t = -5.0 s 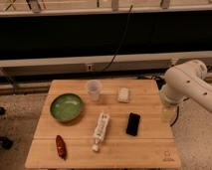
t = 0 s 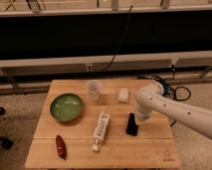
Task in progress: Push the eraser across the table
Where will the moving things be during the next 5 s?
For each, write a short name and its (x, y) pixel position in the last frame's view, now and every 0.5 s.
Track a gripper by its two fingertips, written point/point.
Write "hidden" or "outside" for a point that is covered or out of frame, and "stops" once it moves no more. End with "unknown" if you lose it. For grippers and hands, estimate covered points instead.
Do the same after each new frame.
robot's right gripper: (137, 124)/(137, 122) (135, 123)/(134, 122) (133, 124)/(133, 122) (132, 124)/(131, 122) (132, 124)/(131, 122) (132, 124)/(131, 122) (132, 124)/(131, 123) (132, 124)/(131, 123) (132, 124)/(131, 123) (140, 126)/(139, 124) (143, 128)/(142, 127)

